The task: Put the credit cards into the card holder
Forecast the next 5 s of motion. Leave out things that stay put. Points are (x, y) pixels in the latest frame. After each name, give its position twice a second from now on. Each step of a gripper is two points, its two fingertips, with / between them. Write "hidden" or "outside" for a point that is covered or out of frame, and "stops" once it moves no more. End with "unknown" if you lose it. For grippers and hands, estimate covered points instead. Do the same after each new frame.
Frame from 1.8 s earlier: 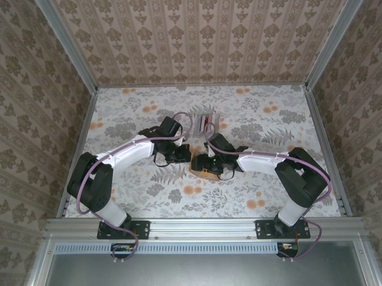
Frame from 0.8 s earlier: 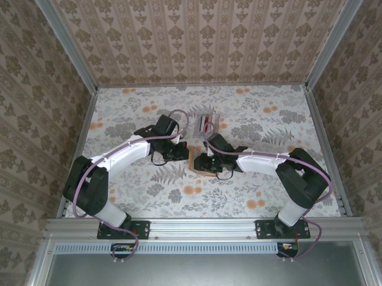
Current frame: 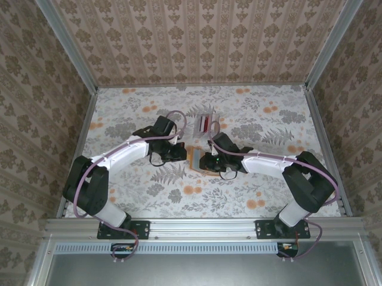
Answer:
robot's left gripper: (185, 159)/(185, 158) (181, 166)/(182, 166) (181, 166)/(182, 166) (183, 163)/(183, 163) (187, 156)/(187, 156) (185, 158)/(185, 158) (181, 161)/(181, 161) stops
robot's right gripper: (201, 165)/(203, 166) (201, 164)/(203, 165) (205, 167)/(208, 168) (201, 166)/(203, 167) (193, 165)/(195, 166) (192, 166)/(194, 166) (193, 165)/(197, 166) (193, 163)/(198, 164) stops

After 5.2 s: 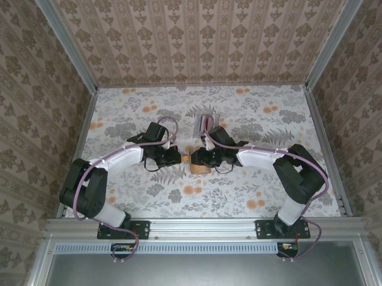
orange card holder: (201, 161) (201, 161) (200, 161) (196, 162) (193, 163) (191, 163) (189, 163) stops
robot's left gripper: (180, 162)/(181, 162) (180, 162)/(181, 162) (180, 162)/(181, 162) (174, 167)/(175, 167) (172, 168)/(172, 168) (167, 168)/(172, 166) (158, 158)/(166, 154) (162, 141)/(171, 137) (177, 127)/(184, 123) (191, 129)/(198, 126) (199, 131)/(206, 128)
robot's right gripper: (191, 162)/(197, 163) (190, 161)/(196, 163) (191, 163)/(197, 164) (192, 163)/(199, 164) (192, 161)/(196, 162) (195, 160)/(200, 160) (210, 151)/(216, 152) (209, 123)/(218, 125) stops

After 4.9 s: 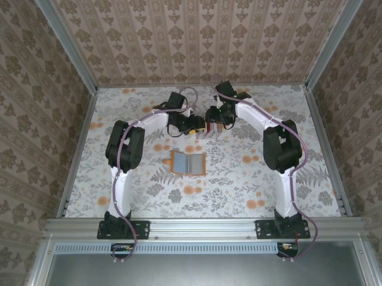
gold credit card with black stripe: (213, 124) (214, 124) (214, 124) (214, 123) (215, 122) (216, 122) (217, 121) (219, 119) (220, 118) (223, 116) (225, 119)
robot's left gripper: (198, 131)/(205, 128) (199, 132)/(206, 128) (200, 131)/(207, 128) (200, 132)/(207, 128) (200, 132)/(206, 129) (200, 133)/(207, 130) (200, 133)/(207, 130) (200, 133)/(206, 130) (200, 133)/(206, 130) (200, 132)/(207, 129) (194, 123)/(202, 120)
robot's right gripper: (208, 121)/(217, 122) (209, 121)/(218, 123) (209, 120)/(218, 121) (214, 121)/(218, 121) (219, 121)/(220, 121) (218, 120)/(220, 121) (216, 120)/(219, 121) (216, 118)/(219, 120) (222, 117)/(222, 117) (226, 113)/(226, 114) (229, 114)/(229, 114)

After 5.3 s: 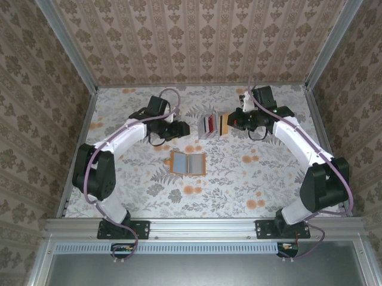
gold credit card with black stripe: (224, 125) (205, 145) (200, 152) (196, 158) (192, 163) (192, 164) (194, 164) (193, 164) (192, 162) (189, 161) (187, 159)
robot's left gripper: (180, 136)/(189, 134) (164, 157)/(172, 154) (164, 166)/(170, 164) (165, 170)/(169, 168) (166, 170)/(167, 169) (167, 169)/(168, 169) stops
robot's right gripper: (226, 123)/(227, 123) (208, 143)/(208, 143) (196, 158)/(196, 158) (195, 162)/(195, 162) (192, 162)/(192, 162) (193, 163)/(193, 163) (195, 162)/(195, 162) (195, 161)/(195, 161) (193, 161)/(193, 161) (191, 158)/(191, 158) (188, 159)/(188, 159)

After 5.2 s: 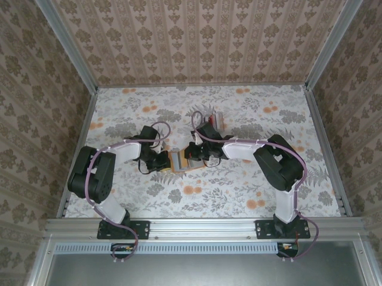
gold credit card with black stripe: (186, 159) (186, 159) (182, 161) (178, 163) (180, 163) (180, 163) (179, 163) (180, 163) (187, 164) stops
robot's left gripper: (169, 168)/(170, 168) (165, 168)/(172, 166) (162, 166)/(165, 165) (163, 166)/(165, 165) (163, 166)/(166, 165) (164, 148)/(171, 147) (169, 152)/(172, 151) (168, 168)/(170, 167) (185, 175)/(188, 174) (193, 160)/(197, 160) (187, 135)/(194, 134)
robot's right gripper: (185, 157)/(185, 157) (187, 159)/(187, 159) (184, 160)/(184, 160) (180, 161)/(181, 161) (185, 160)/(190, 160) (198, 166)/(202, 165) (201, 169)/(205, 169) (193, 153)/(197, 153) (182, 150)/(186, 150) (191, 136)/(195, 137) (213, 121)/(220, 122)

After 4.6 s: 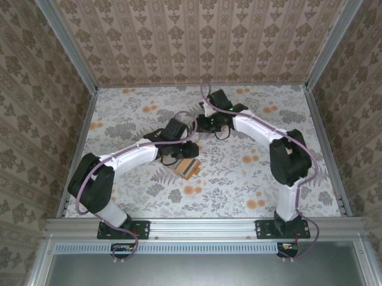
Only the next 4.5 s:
robot's left gripper: (191, 154)/(197, 153) (189, 132)/(196, 130) (193, 129)/(200, 127) (196, 129)/(203, 127) stops
robot's right gripper: (194, 129)/(198, 130) (215, 120)/(223, 122) (214, 119)/(222, 121) (212, 119)/(221, 120) (211, 120)/(220, 122) (211, 120)/(220, 121) (212, 117)/(220, 118) (212, 119)/(220, 120) stops

